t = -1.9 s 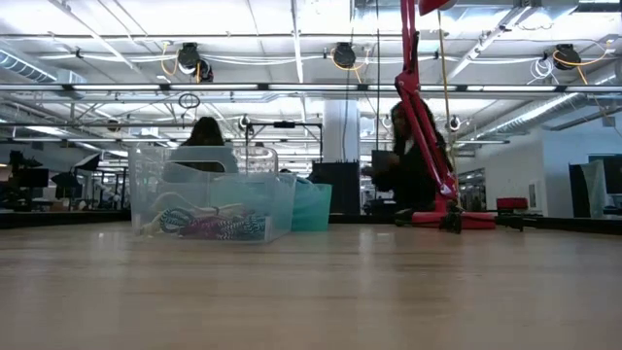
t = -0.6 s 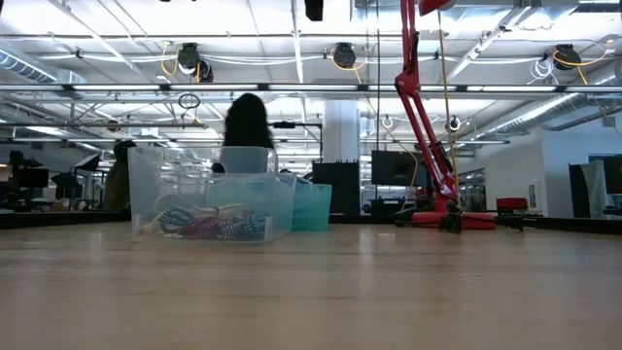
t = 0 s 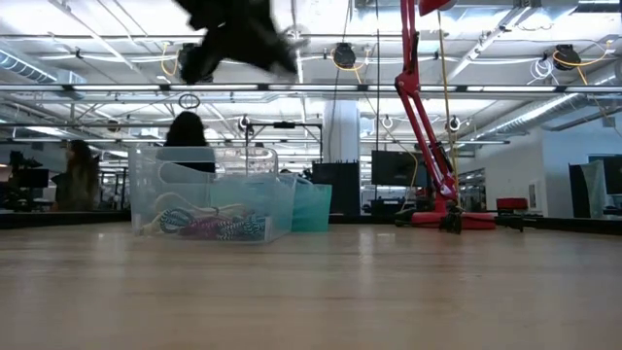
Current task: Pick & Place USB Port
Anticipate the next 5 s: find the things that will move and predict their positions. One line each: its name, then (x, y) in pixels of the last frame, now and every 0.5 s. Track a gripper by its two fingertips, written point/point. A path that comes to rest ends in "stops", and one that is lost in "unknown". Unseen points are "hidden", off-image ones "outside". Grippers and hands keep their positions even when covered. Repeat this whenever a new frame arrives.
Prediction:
white coiled USB cable: (287, 54) (207, 139) (207, 164) (207, 185) (206, 191) (207, 204) stops
robot's left gripper: (300, 71)/(301, 69) (202, 150)/(203, 149) (200, 188)/(201, 188) (193, 194)/(198, 193) (190, 195)/(202, 193) (221, 175)/(239, 169) (237, 91)/(250, 84) (251, 50)/(262, 47) (236, 99)/(249, 98) (242, 77)/(254, 76) (242, 76)/(254, 75)
robot's right gripper: outside outside outside outside outside outside outside outside (409, 8)/(409, 9) (398, 64)/(398, 64) (460, 90)/(460, 90)

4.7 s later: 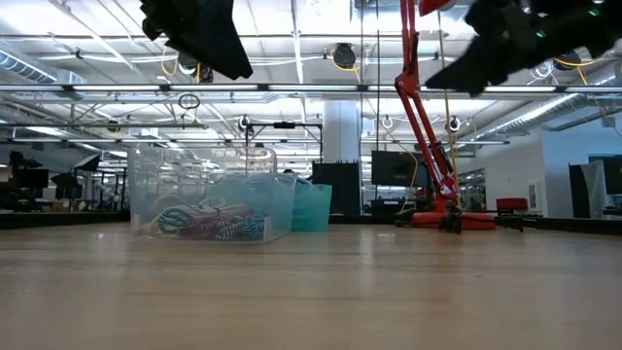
robot's left gripper: (242, 75)/(253, 74) (243, 77)/(254, 76) (241, 75)/(252, 73) (240, 72)/(252, 70) (240, 72)/(252, 71) (242, 72)/(253, 71) (208, 51)/(209, 51) (155, 90)/(155, 90) (170, 82)/(170, 82) (180, 97)/(180, 97) (179, 106)/(179, 106)
robot's right gripper: (423, 73)/(423, 73) (477, 100)/(477, 100) (492, 123)/(492, 123) (500, 115)/(500, 115) (488, 118)/(488, 118) (482, 116)/(482, 116) stops

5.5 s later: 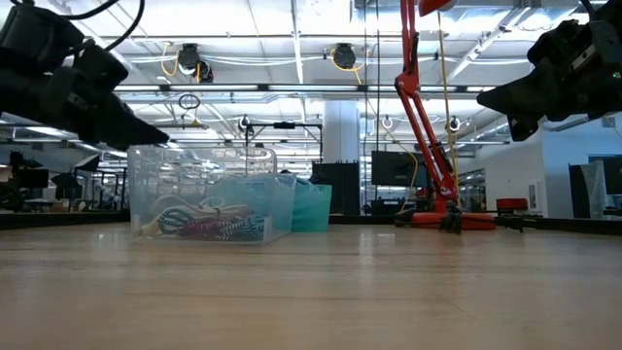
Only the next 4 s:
robot's left gripper: (169, 137)/(169, 137) (166, 160)/(166, 160) (169, 155)/(168, 155) stops

